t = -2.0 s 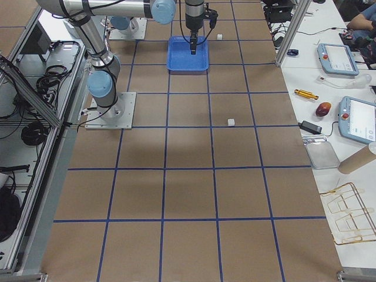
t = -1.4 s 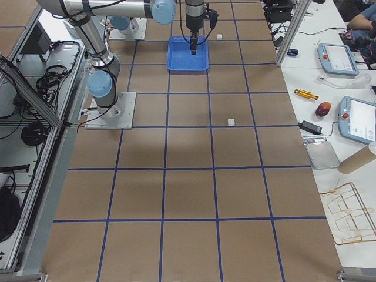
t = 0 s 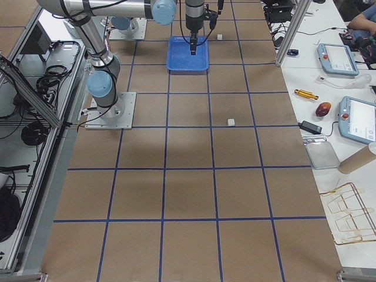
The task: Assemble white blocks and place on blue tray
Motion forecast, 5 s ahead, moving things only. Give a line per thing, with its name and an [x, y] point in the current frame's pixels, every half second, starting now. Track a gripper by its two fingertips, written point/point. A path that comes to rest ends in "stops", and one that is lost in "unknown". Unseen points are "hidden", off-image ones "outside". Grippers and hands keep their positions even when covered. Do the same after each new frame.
white block: [220, 36] [220, 36] [220, 36] [220, 36] [220, 36] [221, 35] [222, 32] [217, 33] [205, 36] [195, 42] [189, 49]
robot's left gripper: [219, 8]/[219, 15] [219, 18]/[219, 25] [220, 24]/[220, 31] [219, 28]/[219, 35] [219, 31]/[219, 38] [219, 33]/[219, 39] [220, 34]/[220, 37] [221, 27]/[221, 30] [206, 34]/[206, 37] [193, 42]/[193, 45] [189, 48]/[189, 51]
robot's right gripper: [195, 43]/[193, 55] [197, 43]/[197, 55] [202, 54]/[205, 67] [207, 68]/[215, 81] [214, 85]/[225, 97] [216, 98]/[230, 108] [214, 107]/[230, 113] [216, 115]/[233, 118] [222, 119]/[239, 121] [224, 122]/[241, 124] [222, 122]/[239, 122]

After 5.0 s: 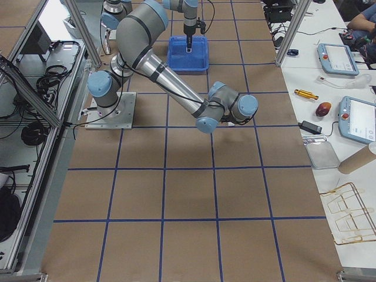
robot's left gripper: [188, 48]/[189, 52] [187, 50]/[187, 53] [187, 52]/[187, 55] [188, 48]/[189, 55] [198, 35]/[198, 42] [204, 11]/[203, 18] outside/[204, 1] stops
robot's right gripper: [222, 122]/[239, 122] [225, 123]/[240, 124] [223, 123]/[238, 124] [222, 124]/[237, 125] [223, 124]/[234, 125] [226, 124]/[232, 125] [229, 113]/[235, 113] [231, 82]/[237, 82] [220, 69]/[225, 69] [210, 63]/[215, 64] [198, 57]/[203, 58]

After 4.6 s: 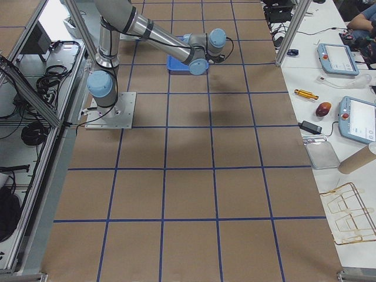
robot's left gripper: outside outside/[203, 0] outside/[203, 1] outside/[203, 1] outside/[203, 1] outside/[203, 1] outside/[203, 1] outside/[203, 1] outside/[203, 1] outside/[202, 4] [198, 7]/[198, 13]
robot's right gripper: [207, 60]/[213, 61] [195, 57]/[201, 58] [188, 55]/[193, 56] [186, 57]/[191, 58] [185, 57]/[190, 57] [185, 58]/[190, 58] [185, 58]/[190, 59] [185, 58]/[190, 59] [184, 58]/[190, 59] [183, 58]/[191, 59] [187, 51]/[200, 53]

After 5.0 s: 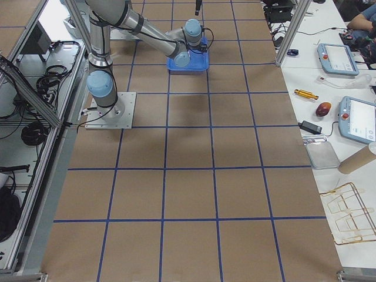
robot's left gripper: [198, 8]/[197, 15] [192, 21]/[191, 28] [188, 31]/[188, 39] [188, 37]/[187, 44] [189, 43]/[189, 46] [188, 47]/[188, 47] [187, 49]/[187, 49] stops
robot's right gripper: [188, 51]/[201, 53] [200, 52]/[212, 58] [210, 53]/[219, 65] [213, 54]/[221, 66] [209, 54]/[215, 66] [202, 48]/[203, 61] [196, 50]/[196, 62] [195, 47]/[195, 59] stops

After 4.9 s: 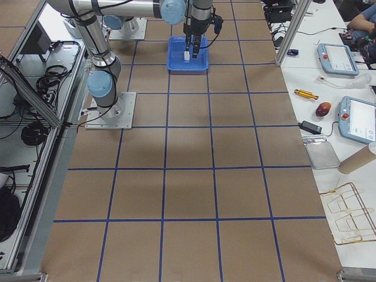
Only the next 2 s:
robot's left gripper: [187, 51]/[187, 51] [193, 43]/[193, 43] [199, 24]/[200, 27] outside/[204, 7] outside

